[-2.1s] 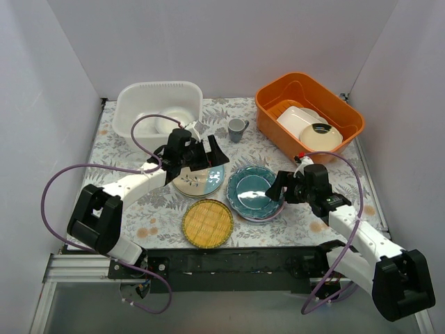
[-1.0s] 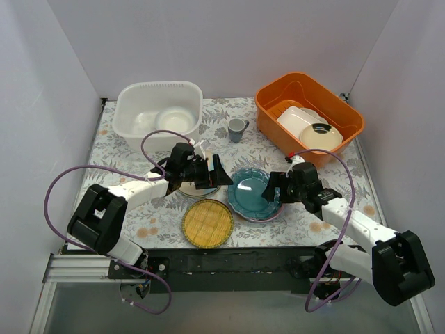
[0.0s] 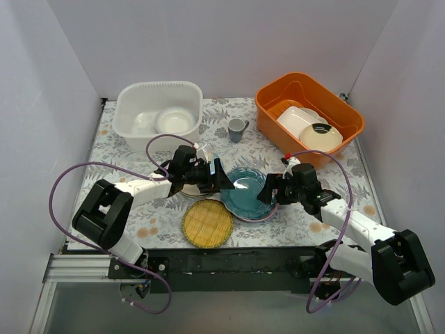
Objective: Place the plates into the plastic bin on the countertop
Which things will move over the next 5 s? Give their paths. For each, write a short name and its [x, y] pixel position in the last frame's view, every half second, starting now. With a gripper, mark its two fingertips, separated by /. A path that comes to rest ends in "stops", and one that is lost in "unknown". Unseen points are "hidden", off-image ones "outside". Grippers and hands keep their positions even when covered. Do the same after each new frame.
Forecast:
teal scalloped plate: [248, 193] [252, 193] [259, 195] [262, 196] [263, 196] [261, 195] [257, 193] [251, 190] [250, 191] stops
pink plate: [253, 197] [255, 196] [261, 197] [264, 198] [265, 198] [265, 198] [266, 198] [265, 198] [264, 198] stops
robot's left gripper: [223, 190]/[234, 187] [228, 189]/[239, 186] [235, 196]/[245, 193] [239, 196]/[240, 195] [240, 195]/[240, 195] [239, 194]/[240, 193] [237, 191]/[238, 191] [230, 188]/[231, 188] [229, 189]/[231, 189] [231, 190]/[236, 188] [230, 192]/[232, 192]
robot's right gripper: [257, 197]/[274, 196] [257, 197]/[274, 196] [255, 197]/[272, 195] [256, 198]/[272, 196] [255, 198]/[272, 196] [256, 193]/[273, 190] [259, 189]/[276, 186] [261, 198]/[279, 196] [259, 200]/[276, 198] stops

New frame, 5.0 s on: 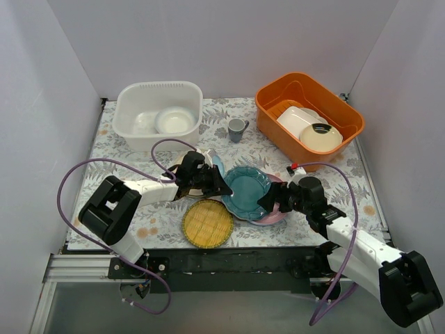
teal scalloped plate: [247, 193] [246, 191] [246, 182] [245, 168] [234, 145] [216, 118] [197, 100] [177, 89] [167, 94] [169, 106] [171, 114]
robot's left gripper: [230, 192]/[231, 192] [229, 192]/[231, 191] [230, 180]/[233, 180] [227, 168]/[229, 168] [213, 145]/[215, 144] [201, 125]/[203, 123] [183, 112]/[184, 110] [161, 101]/[162, 99] [155, 106]/[156, 104] [157, 117]/[158, 115] [159, 122]/[160, 120]
robot's right gripper: [258, 201]/[274, 199] [258, 200]/[275, 197] [259, 192]/[276, 188] [260, 192]/[276, 188] [259, 194]/[275, 189] [258, 195]/[274, 190] [258, 195]/[274, 190] [258, 196]/[275, 192] [258, 197]/[275, 192] [258, 199]/[274, 194] [257, 200]/[273, 196]

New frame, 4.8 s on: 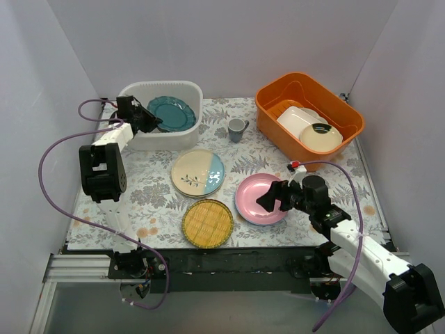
robot's left gripper: [159, 123]/[161, 121] [159, 122]/[160, 120] [147, 121]/[158, 105] [140, 100]/[155, 83] [169, 104]/[186, 91] [203, 130]/[222, 122] [217, 149]/[236, 144] [215, 161]/[234, 156] [213, 167]/[232, 162] [211, 175]/[230, 170] [217, 178]/[234, 174]
robot's right gripper: [257, 199]/[273, 195] [257, 200]/[273, 195] [257, 199]/[273, 195] [257, 198]/[273, 194] [258, 198]/[275, 194] [265, 194]/[284, 191] [277, 193]/[299, 192] [284, 198]/[296, 199] [288, 202]/[289, 202] [289, 199]/[290, 199] [290, 194]/[291, 194]

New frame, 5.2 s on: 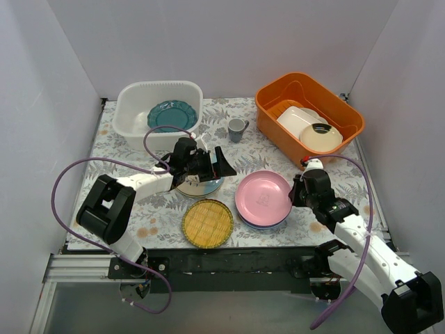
pink plate: [264, 198] [262, 197] [261, 197] [261, 196] [261, 196] [262, 197] [263, 198] [261, 194] [256, 175] [245, 144] [219, 111]
robot's left gripper: [221, 177]/[236, 173] [229, 183]/[241, 180] [235, 189]/[246, 189] [242, 196]/[250, 195] [245, 198]/[248, 198] [245, 199]/[247, 198] [247, 199]/[248, 199] [244, 195]/[246, 195] [243, 183]/[245, 183] [228, 150]/[230, 150] [205, 112]/[208, 111]
robot's right gripper: [290, 194]/[291, 194] [288, 192]/[289, 192] [287, 192]/[288, 192] [287, 191]/[288, 191] [286, 190]/[287, 190] [286, 189]/[287, 189] [276, 187]/[294, 186] [275, 186]/[296, 185] [276, 183]/[297, 182] [274, 187]/[294, 185] [270, 190]/[290, 188]

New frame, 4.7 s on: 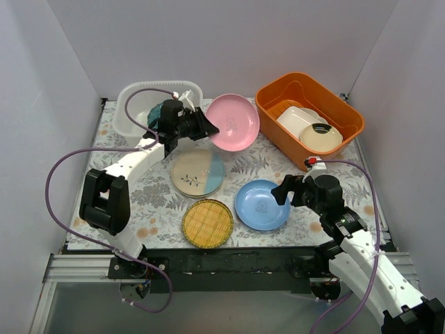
pink plate: [232, 122] [208, 101] [183, 82] [175, 88] [172, 102] [170, 112] [169, 116] stops
robot's left gripper: [216, 131]/[218, 130] [196, 102]/[198, 101] [170, 95]/[172, 93] [165, 103]/[167, 101] [163, 117]/[165, 115] [159, 124]/[166, 118] [149, 124]/[165, 108] [158, 115]/[177, 101] [182, 131]/[202, 121] [205, 158]/[223, 152] [217, 171]/[233, 168]
robot's right gripper: [272, 190]/[292, 188] [269, 191]/[288, 189] [268, 192]/[287, 190] [267, 194]/[286, 192] [267, 195]/[286, 193] [270, 199]/[289, 200] [274, 200]/[293, 202] [275, 206]/[292, 208] [276, 206]/[289, 208] [280, 208]/[281, 208] [281, 208]/[281, 208]

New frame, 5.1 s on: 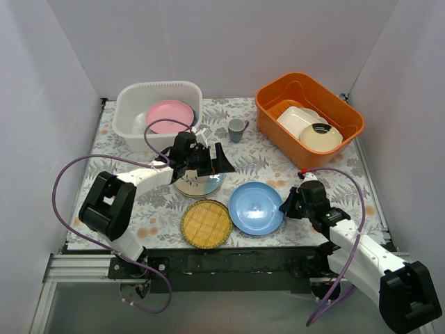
blue plate: [256, 208] [256, 205] [256, 199] [257, 194] [257, 191] [257, 191] [257, 191] [256, 191] [255, 189] [253, 180] [250, 158]
robot's left gripper: [218, 172]/[235, 169] [221, 175]/[237, 173] [224, 178]/[239, 176] [230, 185]/[244, 184] [234, 187]/[244, 186] [239, 187]/[240, 187] [239, 188]/[240, 188] [238, 187]/[240, 187] [237, 186]/[239, 186] [235, 178]/[237, 178] [231, 157]/[234, 157]
robot's right gripper: [281, 208]/[281, 208] [281, 206]/[281, 206] [283, 198]/[283, 198] [282, 191]/[282, 191] [282, 190]/[282, 190] [283, 189]/[283, 189] [278, 189]/[287, 189] [273, 187]/[292, 188] stops

